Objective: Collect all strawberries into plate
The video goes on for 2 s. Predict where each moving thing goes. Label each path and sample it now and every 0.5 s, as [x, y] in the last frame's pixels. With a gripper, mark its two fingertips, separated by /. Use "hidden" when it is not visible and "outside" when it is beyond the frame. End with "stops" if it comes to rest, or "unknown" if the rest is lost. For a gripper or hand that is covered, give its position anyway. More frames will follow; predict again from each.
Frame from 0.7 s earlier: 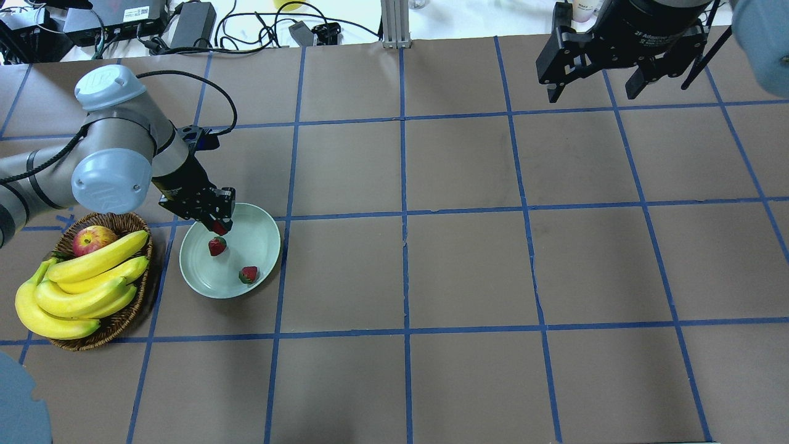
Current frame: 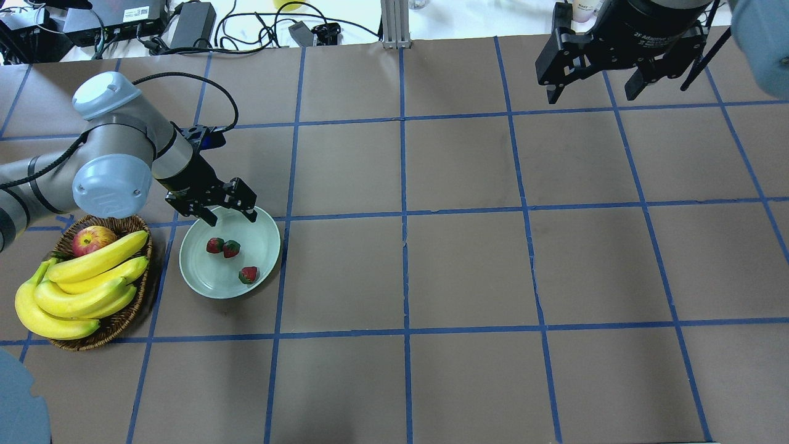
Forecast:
robot's left gripper: [219, 223]/[253, 219] [176, 180]/[222, 175] [120, 154]/[176, 149] [114, 146]/[176, 143] [160, 143]/[223, 143]

